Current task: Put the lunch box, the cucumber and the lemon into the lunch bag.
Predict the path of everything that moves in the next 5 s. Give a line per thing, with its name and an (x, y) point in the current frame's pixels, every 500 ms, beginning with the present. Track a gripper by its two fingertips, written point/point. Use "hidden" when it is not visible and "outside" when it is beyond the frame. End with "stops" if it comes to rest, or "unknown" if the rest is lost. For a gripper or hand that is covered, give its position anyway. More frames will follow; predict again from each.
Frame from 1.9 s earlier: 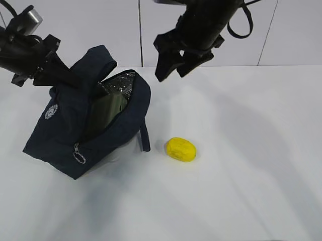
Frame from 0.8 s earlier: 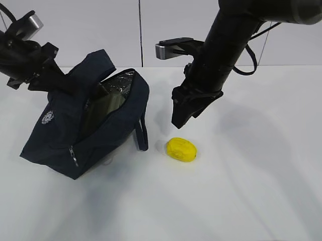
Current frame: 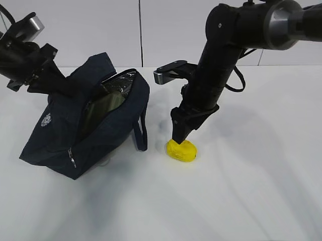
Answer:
yellow lemon: (181, 150) (181, 150) (181, 150) (182, 152) (182, 153) (180, 154) (164, 134) (121, 92) (107, 79) (116, 84) (108, 99)
navy lunch bag: (86, 117) (85, 118) (85, 118) (85, 118) (85, 118) (85, 118) (85, 118) (79, 122) (84, 118) (87, 117) (88, 116)
robot's left gripper: (74, 94)/(74, 94) (73, 96)/(73, 96) (73, 96)/(73, 96) (73, 96)/(73, 96) (73, 96)/(73, 96) (72, 97)/(72, 97) (68, 99)/(68, 99) (58, 104)/(58, 104) (66, 96)/(66, 96) (78, 87)/(78, 87) (85, 78)/(85, 78)
robot's right gripper: (177, 140)/(191, 128) (172, 148)/(186, 137) (172, 149)/(186, 138) (170, 155)/(184, 145) (170, 158)/(184, 148) (174, 159)/(183, 153) (159, 137)/(169, 134) (114, 91)/(126, 96) (98, 73)/(110, 81) (108, 82)/(121, 87) (99, 81)/(112, 90)

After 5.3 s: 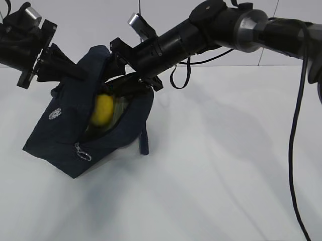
yellow lemon: (102, 110) (92, 113) (89, 113) (89, 113) (89, 113) (89, 113) (89, 113) hidden hidden hidden hidden
navy lunch bag: (88, 115) (88, 116) (88, 116) (88, 116) (88, 116) (87, 117) (87, 117) (112, 116) (145, 116) (178, 115) (187, 115)
robot's left gripper: (85, 78)/(85, 78) (83, 82)/(83, 82) (82, 85)/(82, 85) (80, 87)/(80, 87) (80, 87)/(80, 87) (80, 87)/(80, 87) (80, 88)/(80, 88) (105, 69)/(105, 69) (153, 65)/(153, 65) (168, 93)/(168, 93) (169, 95)/(169, 94)
robot's right gripper: (96, 80)/(113, 92) (109, 79)/(124, 91) (141, 93)/(158, 99) (142, 103)/(158, 109) (135, 107)/(151, 114) (137, 108)/(148, 112) (143, 110)/(143, 110) (169, 88)/(169, 88) (205, 48)/(205, 48) (209, 77)/(209, 77) (203, 81)/(203, 81)

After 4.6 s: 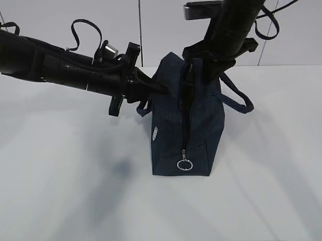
robot's left gripper: (168, 94)/(168, 93) (169, 97)/(171, 92) (169, 101)/(174, 89) (166, 90)/(170, 78) (164, 76)/(168, 63) (143, 62)/(147, 49) (92, 74)/(101, 68) (55, 62)/(65, 58) (41, 43)/(52, 38) (31, 30)/(42, 24) (43, 32)/(53, 27)
robot's right gripper: (206, 80)/(206, 80) (201, 81)/(203, 81) (193, 80)/(209, 78) (196, 65)/(213, 62) (199, 53)/(216, 51) (209, 18)/(229, 16) outside (258, 6)/(280, 3) (295, 63)/(317, 52) (318, 108)/outside (314, 121)/outside

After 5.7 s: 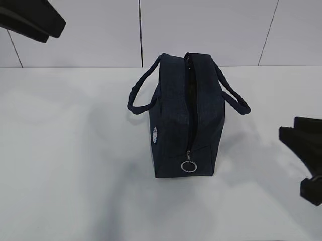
robot's left gripper: (49, 34)/(60, 30) (41, 38)/(52, 36) stops
robot's right gripper: (283, 135)/(295, 127) (238, 168)/(247, 160) (218, 172)/(231, 162) (206, 177)/(218, 168) (199, 172)/(212, 163) (194, 176)/(206, 167) (189, 170)/(201, 161) (190, 166)/(202, 157) (190, 169)/(202, 160) (181, 172)/(192, 160) (179, 168)/(189, 157)

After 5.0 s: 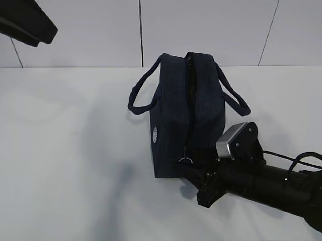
robot's left gripper: (40, 39)/(51, 36) (40, 39)/(51, 36) (43, 38)/(54, 35) (45, 37)/(55, 33) (45, 37)/(56, 33) (45, 37)/(56, 33) (45, 37)/(56, 33) (48, 35)/(58, 31) (48, 35)/(58, 31) stops
robot's right gripper: (179, 168)/(189, 157) (175, 174)/(185, 162) (176, 170)/(187, 159) (175, 170)/(185, 159) (169, 177)/(178, 164) (173, 170)/(184, 161) (173, 170)/(184, 161) (176, 168)/(185, 161) (177, 166)/(183, 161) stops

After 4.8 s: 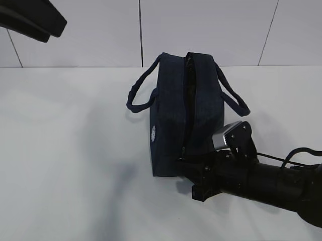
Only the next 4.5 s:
navy lunch bag: (186, 114) (186, 114) (187, 113) (186, 113) (186, 112) (185, 110) (182, 112) (180, 115) (177, 112) (176, 110)
robot's left gripper: (50, 34)/(60, 30) (50, 34)/(60, 30) (50, 34)/(60, 30) (50, 34)/(60, 30) (50, 34)/(60, 30) (46, 51)/(57, 50) (76, 83)/(87, 84) (81, 89)/(92, 90) (101, 105)/(111, 108) (115, 126)/(125, 131)
robot's right gripper: (177, 166)/(181, 162) (179, 164)/(182, 162) (180, 163)/(180, 163) (179, 164)/(179, 164) (182, 163)/(182, 163) (184, 155)/(184, 155) (182, 153)/(182, 153) (183, 143)/(183, 143) (180, 123)/(180, 123) (178, 115)/(178, 115)

